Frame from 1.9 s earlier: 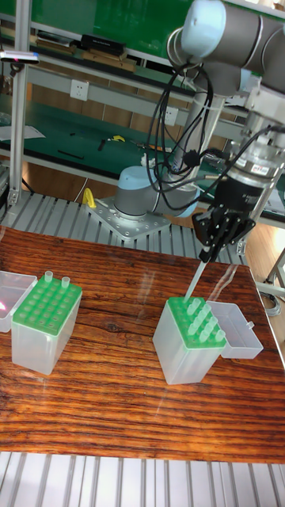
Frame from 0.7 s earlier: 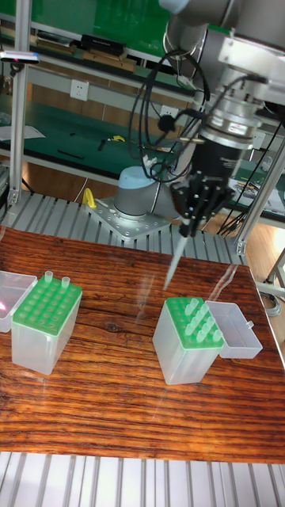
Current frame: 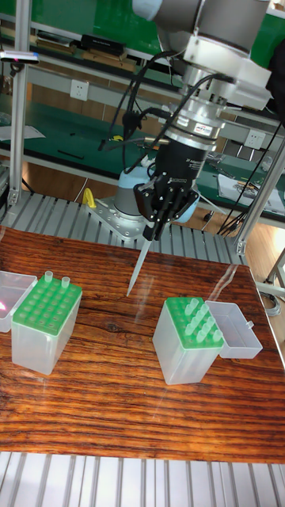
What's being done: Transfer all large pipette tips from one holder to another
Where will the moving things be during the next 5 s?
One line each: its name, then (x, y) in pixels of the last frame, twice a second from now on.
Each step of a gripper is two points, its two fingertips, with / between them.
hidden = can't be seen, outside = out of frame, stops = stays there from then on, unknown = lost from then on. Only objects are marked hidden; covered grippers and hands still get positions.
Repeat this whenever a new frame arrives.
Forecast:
large translucent pipette tip: (139, 265) (138, 265) (131, 265) (102, 264) (82, 262) (68, 261) (60, 258) (55, 255) (51, 254) (45, 252) (43, 254)
black two-finger gripper: (146, 238)/(155, 240) (144, 238)/(153, 240) (136, 238)/(146, 239) (106, 233)/(116, 235) (85, 231)/(96, 232) (71, 230)/(82, 232) (63, 228)/(73, 230) (58, 225)/(69, 227) (53, 224)/(63, 225) (46, 222)/(57, 223) (44, 223)/(55, 224)

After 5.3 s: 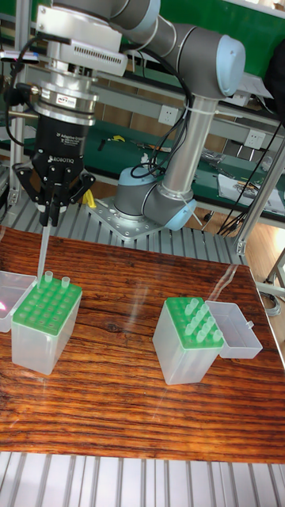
large translucent pipette tip: (43, 255) (43, 257) (43, 259) (43, 260) (42, 263) (41, 266) (40, 268) (39, 275) (36, 308) stops
black two-finger gripper: (44, 225)/(54, 225) (44, 226)/(54, 227) (44, 228)/(54, 228) (44, 229)/(54, 229) (42, 232)/(52, 232) (40, 235)/(50, 235) (39, 238)/(49, 238) (39, 238)/(50, 238) (36, 237)/(54, 237) (44, 239)/(62, 239) (83, 251)/(99, 251)

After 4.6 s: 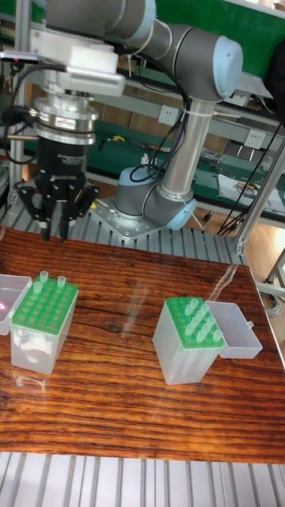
black two-finger gripper: (46, 240)/(64, 240) (92, 254)/(107, 254) (114, 260)/(128, 260) (120, 261)/(133, 260) (137, 266)/(149, 265) (169, 277)/(181, 276) (195, 286)/(207, 286) (192, 291)/(204, 291) (190, 296)/(201, 296) (189, 299)/(201, 300) (189, 302)/(201, 303)

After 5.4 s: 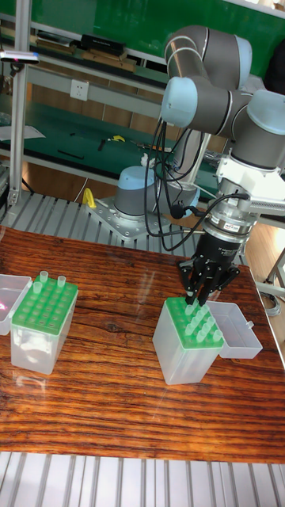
large translucent pipette tip: (185, 321) (185, 321) (186, 321) (187, 319) (190, 315) (194, 304) (198, 291) (198, 282) (192, 278) (188, 268) (185, 257)
clear tip holder with green rack: (200, 339) (200, 339) (200, 339) (200, 338) (201, 338) (201, 338) (200, 337) (198, 336) (191, 333) stops
black two-finger gripper: (189, 304)/(201, 305) (190, 304)/(201, 305) (191, 305)/(200, 306) (194, 302)/(201, 304) (198, 295)/(206, 297) (202, 282)/(210, 284) (206, 268)/(214, 269) (206, 258)/(215, 259) (201, 253)/(210, 255) (198, 243)/(206, 245) (194, 231)/(203, 233)

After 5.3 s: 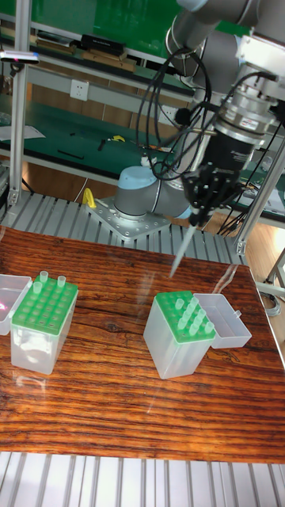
large translucent pipette tip: (183, 249) (159, 253) (167, 256) (164, 259) (152, 262) (140, 266) (132, 266) (118, 263) (90, 252) (76, 253) (58, 255)
black two-finger gripper: (192, 224)/(201, 225) (169, 226)/(179, 228) (175, 229)/(185, 231) (170, 232)/(179, 234) (158, 236)/(167, 237) (145, 239)/(154, 241) (137, 240)/(145, 241) (123, 235)/(132, 237) (92, 223)/(102, 224) (78, 224)/(87, 224) (60, 225)/(69, 225)

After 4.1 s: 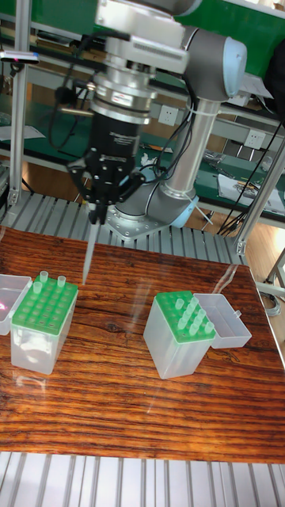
large translucent pipette tip: (90, 252) (72, 254) (58, 254) (56, 253) (54, 253) (53, 255) (53, 256) (52, 257) (54, 256) (55, 254) (55, 253)
black two-finger gripper: (92, 223)/(102, 224) (74, 224)/(84, 225) (59, 224)/(68, 225) (56, 224)/(65, 224) (54, 224)/(63, 224) (53, 225)/(62, 225) (53, 226)/(62, 226) (52, 227)/(62, 228) (54, 226)/(64, 227) (55, 225)/(64, 226) (56, 224)/(65, 225)

